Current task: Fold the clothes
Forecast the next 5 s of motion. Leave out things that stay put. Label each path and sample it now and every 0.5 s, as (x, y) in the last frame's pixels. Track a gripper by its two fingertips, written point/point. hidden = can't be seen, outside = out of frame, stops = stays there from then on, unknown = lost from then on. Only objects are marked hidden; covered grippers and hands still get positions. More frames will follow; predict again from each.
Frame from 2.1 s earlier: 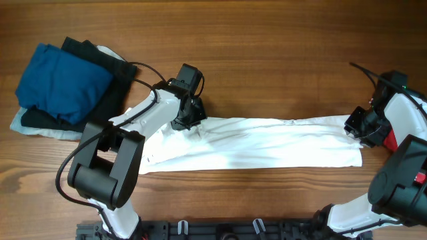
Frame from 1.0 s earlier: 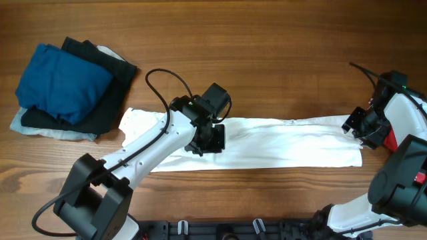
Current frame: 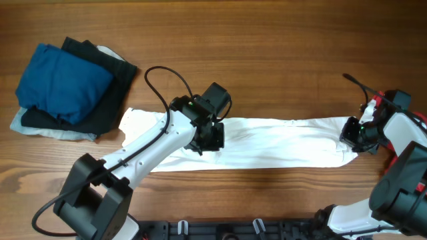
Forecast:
white t-shirt with black lettering: (239, 143) (262, 142) (239, 143) (232, 143) stops
robot's left gripper: (209, 146)/(216, 146) (192, 132)/(198, 131) (190, 134)/(198, 132) stops
robot's right gripper: (344, 141)/(344, 141) (375, 128)/(376, 128) (311, 121)/(312, 121) (277, 130)/(280, 130) (258, 134)/(270, 132) (275, 127)/(292, 126) (280, 145)/(282, 145) (252, 153)/(258, 152) (307, 118)/(312, 120) (294, 121)/(304, 124) (286, 114)/(298, 116)

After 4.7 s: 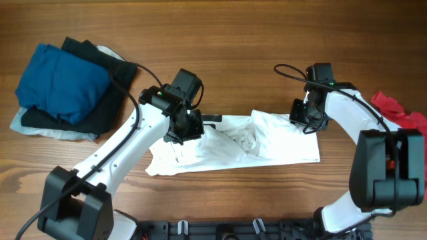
white t-shirt with black lettering: (232, 143) (232, 143) (232, 143) (232, 144) (232, 145) (231, 145) (231, 145) (231, 145) (231, 145) (227, 147) (193, 137)
robot's left gripper: (188, 136)/(197, 135) (188, 136)/(197, 134) (188, 137)/(197, 135) (187, 137)/(198, 134) (187, 136)/(198, 134) (187, 136)/(198, 134) (185, 138)/(197, 135) (150, 135)/(174, 126) (152, 149)/(178, 142) (171, 151)/(172, 151) (122, 111)/(122, 111)
robot's right gripper: (294, 121)/(304, 124) (267, 123)/(280, 123) (254, 139)/(263, 138) (260, 145)/(261, 145) (259, 149)/(259, 149) (259, 148)/(259, 148) (253, 149)/(262, 147) (284, 127)/(303, 130) stops

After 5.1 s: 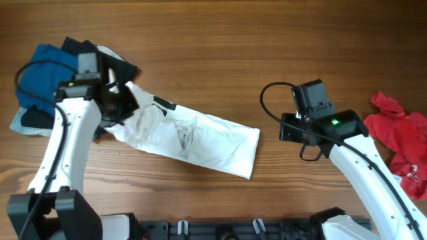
white t-shirt with black lettering: (185, 134) (215, 143) (223, 145) (222, 141) (222, 141) (220, 145) (218, 145) stops
robot's left gripper: (131, 112)/(132, 112) (209, 132)/(210, 132) (229, 137)/(229, 137) (241, 145)/(242, 145) (240, 144)/(251, 145) (192, 118)/(202, 116) (181, 138)/(191, 136) (174, 141)/(186, 139) stops
robot's right gripper: (283, 128)/(304, 130) (282, 130)/(302, 133) (283, 132)/(302, 135) (280, 133)/(298, 139) (274, 131)/(295, 138) (253, 125)/(271, 128) (250, 134)/(251, 135) (258, 138)/(263, 138) (236, 140)/(247, 140) (243, 152)/(244, 152) (251, 158)/(257, 158)

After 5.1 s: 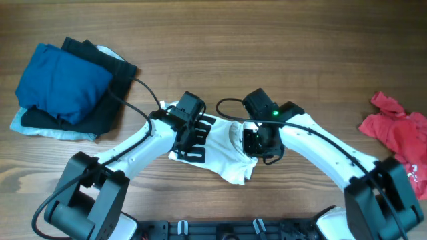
white t-shirt with black lettering: (216, 147) (216, 147) (216, 148) (217, 151) (212, 155) (210, 157) (210, 158) (210, 160) stops
robot's left gripper: (172, 142)/(186, 139) (172, 142)/(186, 139) (171, 142)/(186, 138) (170, 145)/(186, 141) (168, 154)/(181, 151) (166, 161)/(179, 156) (171, 160)/(178, 157) (163, 171)/(175, 167) (168, 128)/(182, 123) (164, 153)/(177, 150) (163, 163)/(175, 160)
robot's right gripper: (247, 153)/(253, 154) (232, 144)/(239, 143) (226, 146)/(233, 145) (234, 164)/(235, 164) (253, 160)/(254, 160) (246, 170)/(247, 170) (251, 175)/(255, 175) (244, 164)/(249, 164) (242, 162)/(247, 162) (233, 181)/(241, 180) (237, 143)/(245, 143)

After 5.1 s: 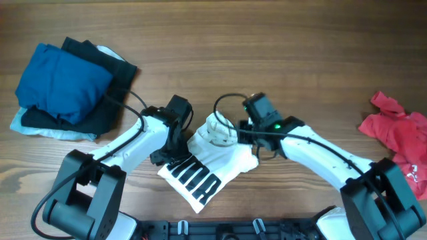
white t-shirt with black lettering: (207, 161) (207, 161) (205, 159) (206, 149) (206, 150) (207, 151) (192, 135) (144, 95) (71, 68) (65, 76) (65, 79)
robot's left gripper: (167, 161)/(179, 159) (158, 153)/(171, 148) (156, 151)/(170, 145) (156, 148)/(172, 142) (175, 124)/(202, 125) (197, 129)/(206, 131) (187, 112)/(188, 112) (137, 74)/(138, 74) (43, 55)/(44, 55) (12, 76)/(30, 64) outside/(23, 54)
robot's right gripper: (239, 132)/(247, 132) (251, 141)/(260, 140) (237, 169)/(243, 169) (239, 125)/(252, 125) (246, 127)/(262, 126) (246, 129)/(263, 128) (247, 131)/(263, 129) (247, 131)/(264, 130) (248, 133)/(265, 131) (249, 135)/(266, 134) (246, 137)/(270, 135)

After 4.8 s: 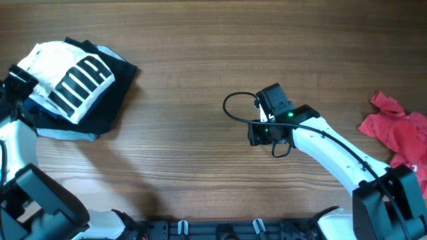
robot's left gripper: outside/(19, 70) (96, 67)/(126, 55) (140, 104)/(175, 103) (108, 132)/(148, 133) (107, 132)/(147, 132) (107, 132)/(147, 132) (107, 132)/(147, 133) (107, 132)/(147, 133) (107, 132)/(147, 133) (100, 141)/(141, 141) (110, 130)/(145, 129)
robot's right gripper: (249, 136)/(267, 135) (237, 125)/(266, 124) (258, 100)/(293, 101) (310, 136)/(347, 140) (311, 135)/(347, 140) (325, 134)/(361, 147) (298, 125)/(334, 117) (284, 132)/(317, 120) stops

